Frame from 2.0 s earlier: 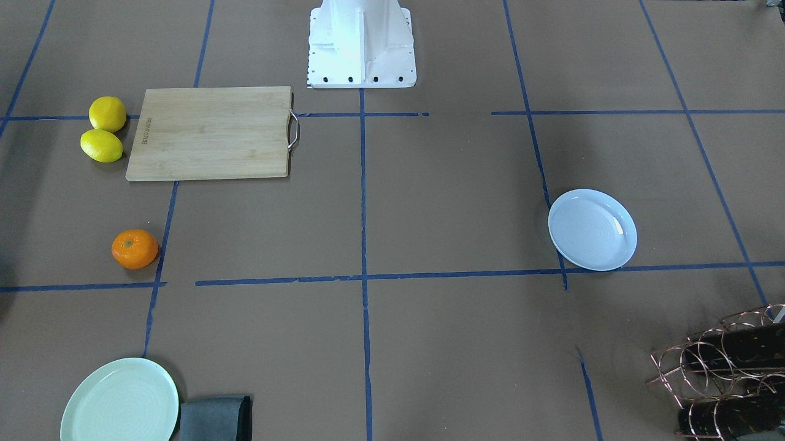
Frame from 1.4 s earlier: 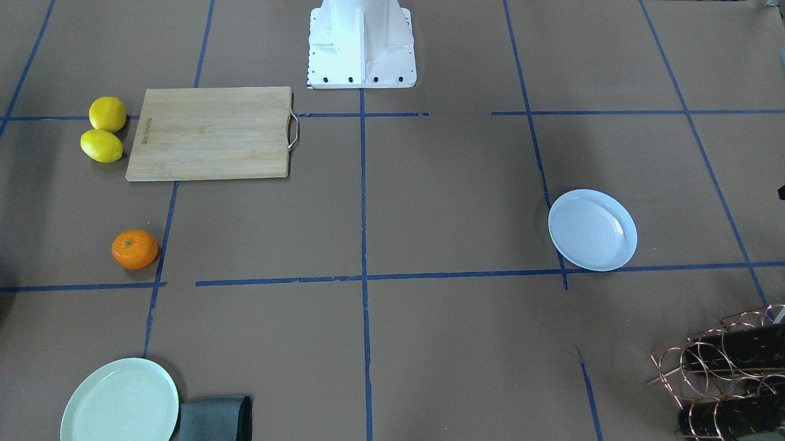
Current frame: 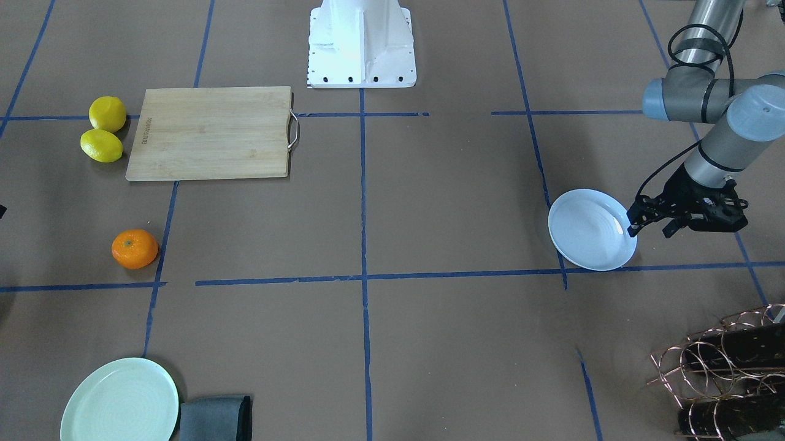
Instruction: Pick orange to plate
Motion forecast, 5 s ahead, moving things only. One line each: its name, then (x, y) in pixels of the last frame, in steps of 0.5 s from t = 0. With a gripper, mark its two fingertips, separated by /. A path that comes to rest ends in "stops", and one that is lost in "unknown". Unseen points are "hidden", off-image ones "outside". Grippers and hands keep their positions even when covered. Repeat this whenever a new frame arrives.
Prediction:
pale blue plate: (592, 229) (592, 229) (592, 229) (592, 228) (592, 226) (560, 226) (489, 227) (418, 229) (385, 230) (374, 232) (363, 234)
robot's left gripper: (665, 235)/(630, 234) (648, 236)/(623, 235) (641, 235)/(621, 234) (633, 235)/(626, 234) (635, 227)/(634, 227) (649, 232)/(647, 232) (547, 236)/(546, 236) (438, 216)/(437, 217) (405, 219)/(403, 219) (417, 221)/(403, 224) (459, 227)/(421, 230)
robot's right gripper: outside (5, 216)/outside (5, 216)/outside (5, 215)/outside (5, 216)/outside (5, 217)/outside (21, 224)/outside (66, 238)/(18, 239) (86, 240)/(38, 241) (90, 240)/(42, 241) (111, 241)/(63, 242)

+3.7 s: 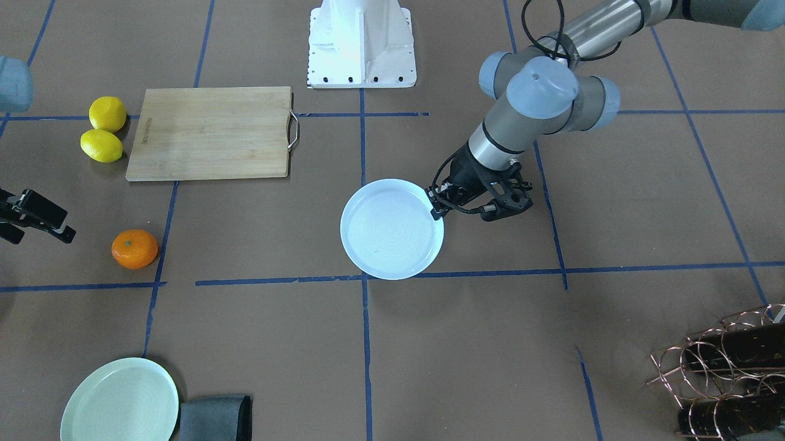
pale blue plate: (391, 229) (381, 231) (370, 233) (359, 235) stops
orange: (135, 249) (135, 249) (135, 249) (135, 249) (135, 249) (135, 249) (135, 249) (135, 249) (139, 249) (190, 241) (240, 233)
robot's left gripper: (420, 216)/(419, 216) (406, 217)/(397, 219) (429, 226)/(408, 229) (481, 224)/(440, 223) (516, 229)/(472, 227) (519, 230)/(476, 228) (520, 230)/(477, 228) (520, 230)/(477, 228) (526, 232)/(483, 231) (573, 240)/(527, 236) (675, 249)/(620, 240)
robot's right gripper: (76, 240)/(28, 240) (89, 239)/(41, 240) (92, 240)/(45, 241) (126, 241)/(78, 242) (146, 241)/(99, 243) (156, 246)/(109, 248) (156, 248)/(109, 250) (155, 247)/(109, 248) (156, 247)/(113, 249) (170, 238)/(133, 240) (265, 221)/(230, 223)

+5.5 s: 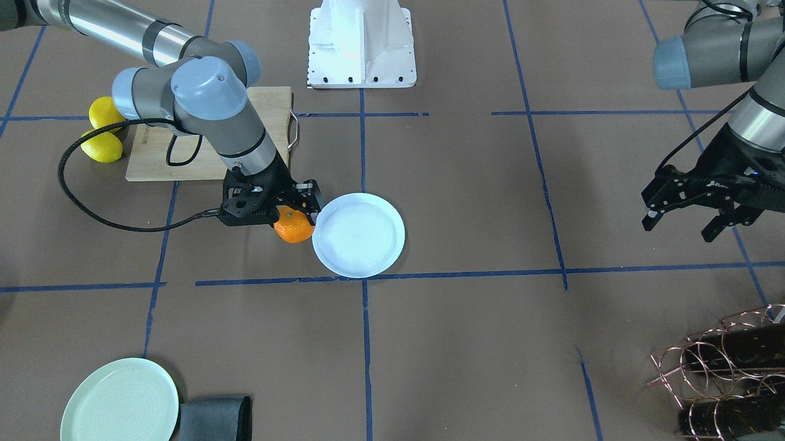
orange: (293, 224) (331, 228) (355, 235) (360, 237) (356, 234) stops
robot's left gripper: (712, 232)/(657, 220) (717, 230)/(662, 220) (717, 231)/(663, 220) (720, 230)/(665, 220) (764, 220)/(706, 207) outside outside outside outside outside outside
robot's right gripper: (328, 220)/(294, 223) (357, 227)/(323, 229) (370, 230)/(334, 232) (364, 228)/(318, 229) (255, 223)/(201, 225) (89, 227)/(26, 237) outside outside outside outside outside

